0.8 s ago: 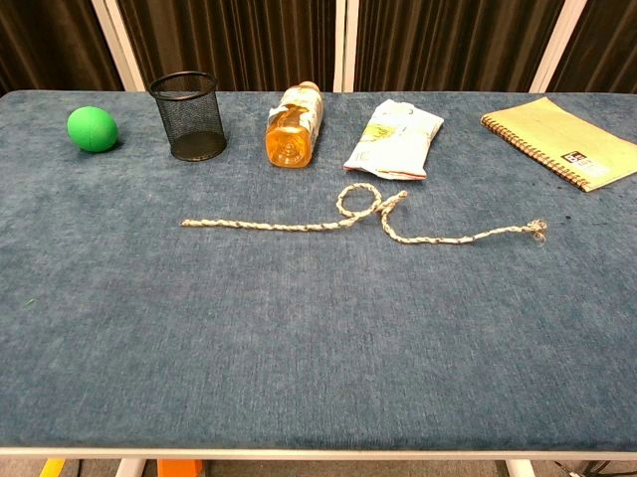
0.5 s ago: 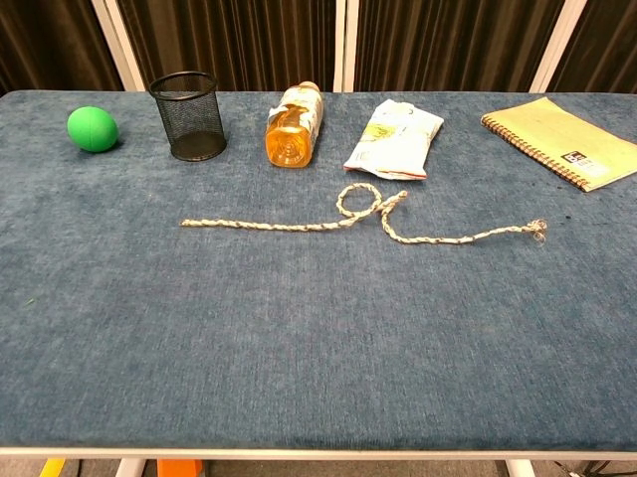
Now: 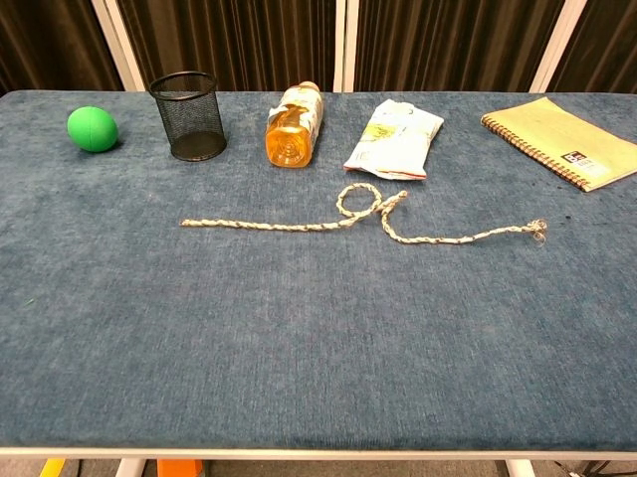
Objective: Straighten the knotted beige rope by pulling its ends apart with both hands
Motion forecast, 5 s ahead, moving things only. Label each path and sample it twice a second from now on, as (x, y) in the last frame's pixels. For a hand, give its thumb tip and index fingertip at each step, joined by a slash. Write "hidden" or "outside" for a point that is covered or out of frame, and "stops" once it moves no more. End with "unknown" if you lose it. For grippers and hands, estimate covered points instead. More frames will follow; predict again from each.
beige braided rope: (366, 214) (366, 214) (366, 214) (366, 214) (367, 213) (368, 210) (370, 208) (370, 209) (370, 209) (367, 207) (348, 186)
left robot hand: outside outside outside outside outside (123, 197)/(162, 143) (195, 208)/(215, 180) (210, 229)/(218, 210) (212, 228)/(217, 217) (199, 214)/(203, 204) (44, 160)/(45, 148)
right robot hand: outside (535, 225)/(509, 193) (518, 230)/(500, 212) (503, 234)/(494, 227) (502, 227)/(495, 224) (502, 193)/(495, 192) (507, 175)/(499, 174) (505, 179)/(497, 179) (505, 182)/(497, 181) (527, 174)/(520, 172) (635, 151)/(635, 142)

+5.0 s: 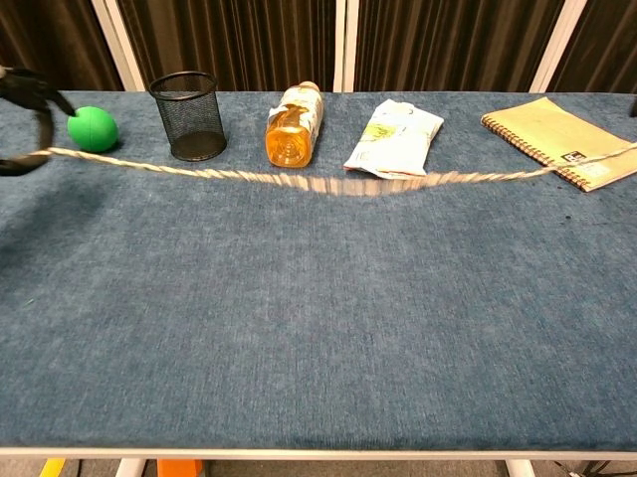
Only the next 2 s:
beige braided rope: (348, 186) (342, 213) (339, 235) (347, 235) (347, 235)
left robot hand: (44, 160)/(45, 148) (47, 193)/(47, 182) (44, 215)/(51, 197) (26, 203)/(60, 148) outside
right robot hand: (635, 151)/(635, 142) (625, 183)/(620, 177) (619, 204)/(609, 188) (635, 189)/(615, 123) outside

